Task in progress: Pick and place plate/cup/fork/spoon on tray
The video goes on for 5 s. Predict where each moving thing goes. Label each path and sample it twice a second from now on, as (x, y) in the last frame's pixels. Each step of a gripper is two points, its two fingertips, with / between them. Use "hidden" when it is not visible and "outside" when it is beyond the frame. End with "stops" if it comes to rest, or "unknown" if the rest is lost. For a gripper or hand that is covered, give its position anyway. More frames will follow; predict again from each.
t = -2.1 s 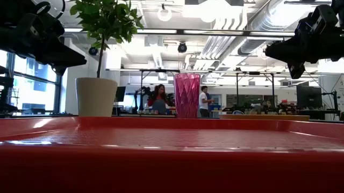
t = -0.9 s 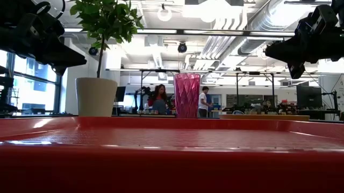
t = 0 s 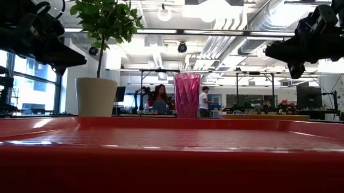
robot's left gripper: (87, 62)/(85, 59) (87, 62)/(85, 59) (87, 62)/(85, 59) (87, 62)/(85, 59) (88, 57)/(87, 53) (92, 26)/(91, 21) (92, 22)/(90, 12) (90, 9)/outside (80, 28)/(83, 20) (49, 45)/(57, 39) (19, 51)/(29, 47)

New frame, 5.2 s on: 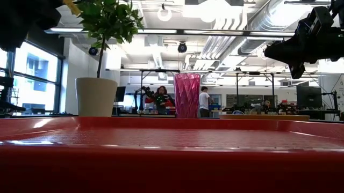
fork with orange handle: hidden hidden hidden hidden hidden hidden hidden (43, 59) (73, 61) (60, 70) (49, 101)
robot's left gripper: (4, 52)/(14, 49) outside outside outside outside outside outside (66, 69)/(71, 67) (89, 71)/(93, 68) (82, 84)/(87, 81) (67, 111)/(72, 109)

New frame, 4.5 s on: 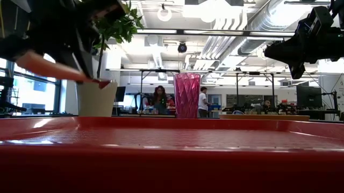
fork with orange handle: (60, 70) (49, 101) (43, 123) (43, 130) stops
robot's left gripper: (82, 84)/(87, 81) (67, 111)/(72, 109) (56, 129)/(61, 127) (48, 132)/(58, 129) (48, 129)/(61, 126) (55, 96)/(67, 92) (101, 48)/(107, 41) (120, 18)/(123, 11) (130, 3)/outside stops
robot's right gripper: (265, 53)/(265, 54) (265, 53)/(265, 55) (265, 54)/(264, 56) (265, 54)/(264, 56) (265, 54)/(264, 56) (264, 48)/(264, 50) (273, 8)/(272, 10) outside (272, 13)/(272, 14) (267, 44)/(268, 45) (263, 74)/(263, 75)

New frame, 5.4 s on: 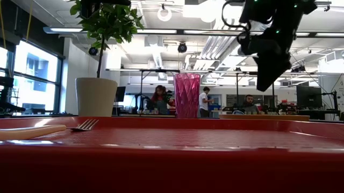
orange plate: (264, 118) (264, 118) (264, 118) (267, 118) (268, 111) (266, 95) (254, 71) (228, 37) (212, 26) (204, 41) (199, 64)
robot's right gripper: (257, 91)/(260, 92) (251, 110)/(254, 109) (254, 122)/(256, 121) (256, 125)/(257, 125) (256, 122)/(257, 122) (245, 88)/(245, 88) (232, 57)/(232, 57) (219, 9)/(219, 9) outside (284, 27)/(284, 27) (300, 65)/(300, 65)

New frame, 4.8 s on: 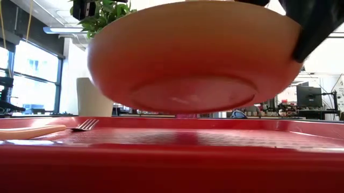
orange plate: (196, 58) (203, 73) (192, 85) (183, 108) (184, 123) stops
robot's left gripper: (127, 0)/outside (127, 0)/outside (127, 1)/outside (126, 2)/outside (125, 3)/outside (126, 3)/outside (127, 7)/(128, 0) (129, 12)/(131, 7) (130, 15)/(132, 9) stops
robot's right gripper: (298, 60)/(298, 60) (307, 75)/(307, 75) (296, 102)/(295, 102) (296, 103)/(280, 102) (285, 80)/(273, 82) (287, 58)/(284, 57) outside/(343, 74) outside outside outside outside

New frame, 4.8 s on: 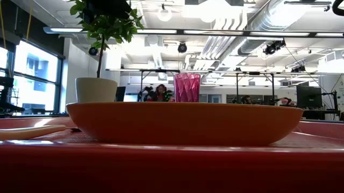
spoon with orange handle: hidden hidden hidden hidden hidden hidden (313, 46) (275, 27) (226, 8) (201, 21) (183, 60)
robot's left gripper: (129, 17)/(131, 11) (129, 17)/(131, 11) (129, 17)/(131, 11) (129, 17)/(131, 11) (129, 17)/(130, 11) (129, 17)/(130, 12) (124, 21)/(126, 16) (119, 24)/(119, 19) (117, 26)/(118, 21) (117, 26)/(118, 20) (119, 28)/(121, 23)
robot's right gripper: outside outside outside outside outside outside outside (263, 30)/(265, 31) outside (193, 15)/(194, 16) (173, 53)/(173, 53)

